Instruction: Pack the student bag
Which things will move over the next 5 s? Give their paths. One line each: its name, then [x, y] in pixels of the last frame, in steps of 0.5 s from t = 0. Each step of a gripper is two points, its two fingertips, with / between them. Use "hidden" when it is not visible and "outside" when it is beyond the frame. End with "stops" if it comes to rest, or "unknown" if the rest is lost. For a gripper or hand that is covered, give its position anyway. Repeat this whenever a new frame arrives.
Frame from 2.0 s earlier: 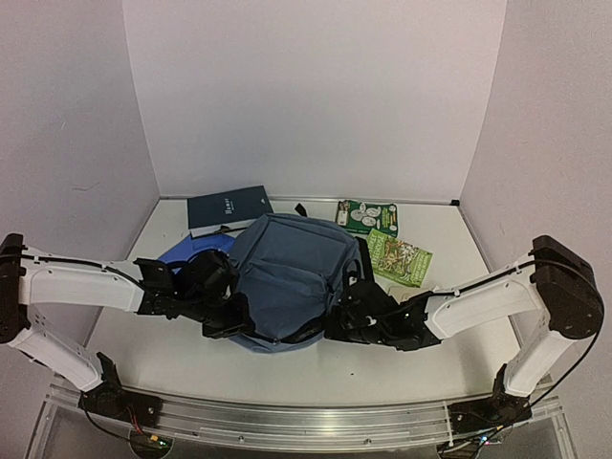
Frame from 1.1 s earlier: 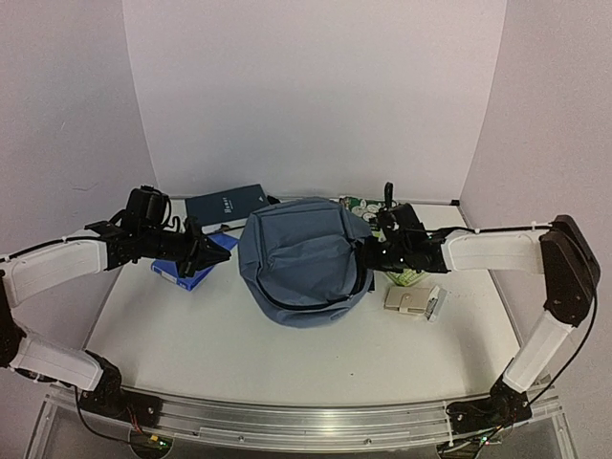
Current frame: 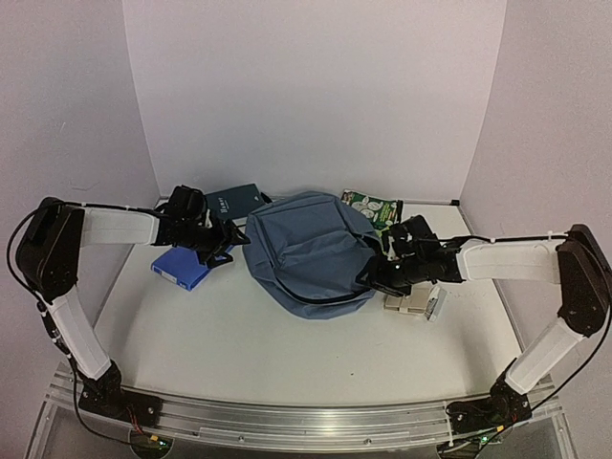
blue-grey backpack: [312, 254] [312, 254] [312, 254] [312, 254] [313, 256] [312, 265] [310, 277] [303, 294] [293, 299] stops
left gripper: [233, 259]/[251, 241] [241, 268]/[259, 254] [246, 267]/[261, 257] [251, 265]/[256, 261] [254, 266]/[256, 264] [255, 275]/[257, 273] [250, 284]/[252, 282] [272, 338]/[275, 335] [290, 342]/[298, 333] [247, 284]/[252, 277] [226, 267]/[229, 265]
right gripper: [356, 279]/[368, 286] [349, 282]/[352, 290] [343, 287]/[350, 299] [348, 297]/[351, 301] [350, 290]/[352, 294] [343, 292]/[345, 295] [328, 304]/[330, 308] [335, 266]/[337, 269] [339, 257]/[340, 261] [354, 267]/[355, 271] [360, 273]/[361, 276]

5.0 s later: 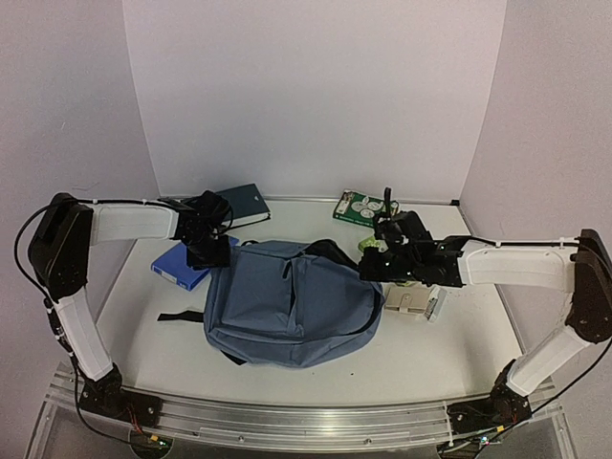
blue-grey backpack: [291, 303] [288, 311] [296, 329] [295, 329] [295, 329] [295, 329] [293, 326] [280, 324] [263, 320] [254, 318] [252, 316]
left gripper: [226, 267]/[229, 265] [216, 278]/[218, 275] [229, 339]/[230, 336] [258, 257]/[268, 245] [288, 262]/[308, 250] [298, 265]/[320, 254] [302, 251]/[306, 248] [278, 248]/[281, 245] [241, 251]/[244, 248] [228, 253]/[231, 250] [226, 252]/[229, 249]
right gripper: [360, 273]/[361, 276] [355, 266]/[356, 270] [331, 242]/[332, 246] [324, 239]/[327, 245] [324, 239]/[327, 245] [324, 239]/[327, 245] [341, 257]/[342, 261] [356, 268]/[357, 272] [348, 282]/[350, 287] [338, 317]/[343, 324] [325, 311]/[335, 320]

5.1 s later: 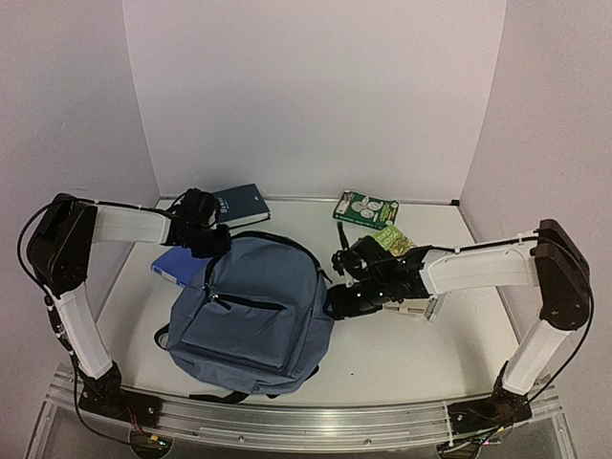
blue-grey backpack: [252, 316] [252, 316] [252, 316] [252, 318] [243, 323] [236, 326] [238, 326] [240, 326] [242, 325] [266, 313] [269, 312]
left gripper: [227, 251]/[229, 249] [245, 233]/[256, 226] [278, 256]/[292, 251] [288, 258]/[292, 255] [291, 260]/[294, 258] [294, 264]/[296, 262] [277, 248]/[288, 240] [231, 256]/[244, 249] [218, 284]/[231, 277] [263, 257]/[273, 253] [242, 250]/[252, 245]
right gripper: [323, 309]/[334, 318] [321, 284]/[324, 287] [319, 281]/[321, 284] [318, 282]/[320, 285] [308, 311]/[310, 314] [298, 336]/[300, 339] [294, 331]/[308, 338] [306, 277]/[316, 284] [307, 278]/[311, 283] [341, 289]/[344, 292] [341, 282]/[343, 286]

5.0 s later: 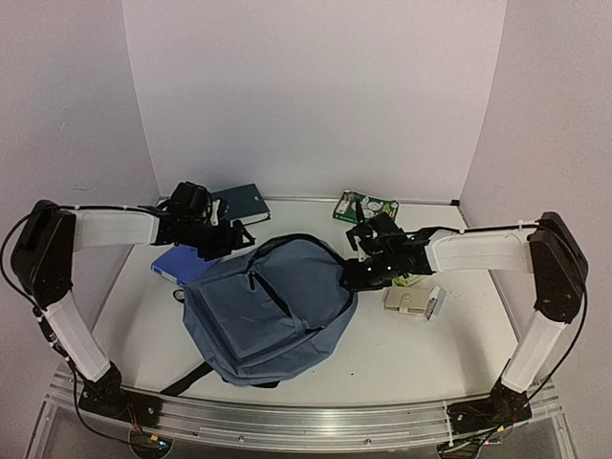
blue-grey backpack: [269, 312] [268, 314] [274, 324] [280, 335] stops
light green Treehouse book: [397, 255] [397, 255] [397, 255] [397, 255] [397, 255] [397, 255] [397, 255] [392, 254] [393, 246] [401, 233] [358, 204]
left gripper: [245, 247]/[255, 242] [199, 296]/[207, 292] [208, 295]/[213, 291] [216, 294]/[220, 291] [209, 261]/[220, 252] [248, 266]/[260, 259] [253, 280]/[269, 272] [255, 291]/[262, 286] [249, 288]/[254, 283] [237, 277]/[247, 271] [243, 246]/[252, 240]
right gripper: [340, 282]/[343, 286] [342, 282]/[345, 286] [297, 318]/[300, 322] [253, 353]/[255, 357] [252, 304]/[276, 319] [378, 243]/[386, 252] [411, 252]/[421, 259] [416, 257]/[421, 261] [417, 242]/[419, 245] [421, 217]/[422, 220] [390, 184]/[390, 187]

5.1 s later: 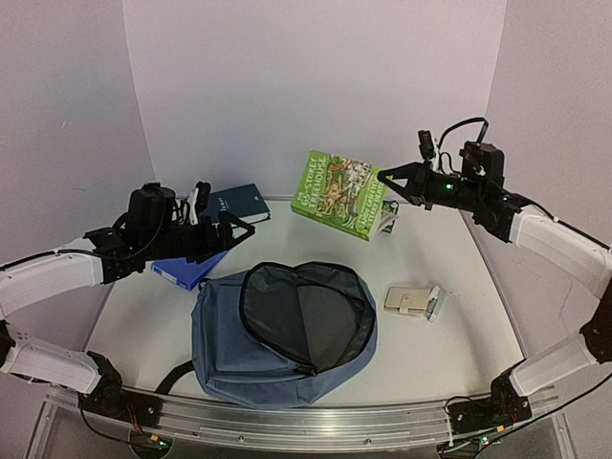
light green Treehouse book: [341, 195] [299, 210] [298, 211] [295, 221] [291, 221] [288, 219] [317, 217] [364, 211] [371, 235] stops
left gripper: [246, 236]/[254, 229] [266, 210]/[267, 207] [266, 210]/[267, 207] [260, 217]/[261, 214] [255, 217]/[256, 215] [252, 216]/[253, 213] [242, 240]/[244, 237] [230, 276]/[232, 272] [240, 301]/[242, 293] [239, 297]/[248, 278] [260, 299]/[263, 295]
right gripper: [378, 174]/[379, 177] [345, 180]/[345, 183] [346, 180]/[346, 183] [344, 192]/[344, 195] [329, 215]/[330, 218] [313, 228]/[314, 232] [335, 220]/[336, 223] [376, 213]/[377, 216] [385, 237]/[386, 240] stops

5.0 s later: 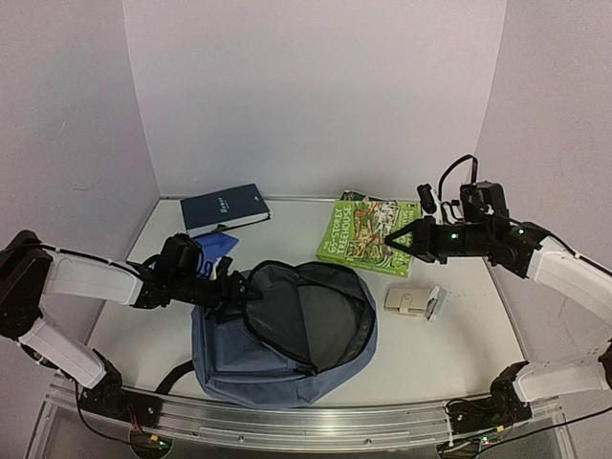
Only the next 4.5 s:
blue-grey backpack: [281, 336] [281, 334] [278, 332] [271, 330] stops
light green Treehouse book: [369, 237] [362, 253] [348, 296] [327, 302] [305, 288] hidden [267, 319] stops
left gripper: [260, 298]/[263, 295] [262, 299]/[264, 296] [265, 280]/[266, 277] [269, 266]/[270, 263] [278, 254]/[279, 251] [277, 257]/[278, 254] [241, 279]/[242, 276] [233, 299]/[235, 297] stops
right gripper: [384, 239]/[385, 242] [378, 254]/[379, 257] [362, 294]/[363, 297] [339, 300]/[340, 303] [305, 290]/[306, 293] [286, 294]/[289, 298] [297, 263]/[306, 271] [352, 224]/[362, 234] [377, 214]/[384, 222] [374, 212]/[382, 220]

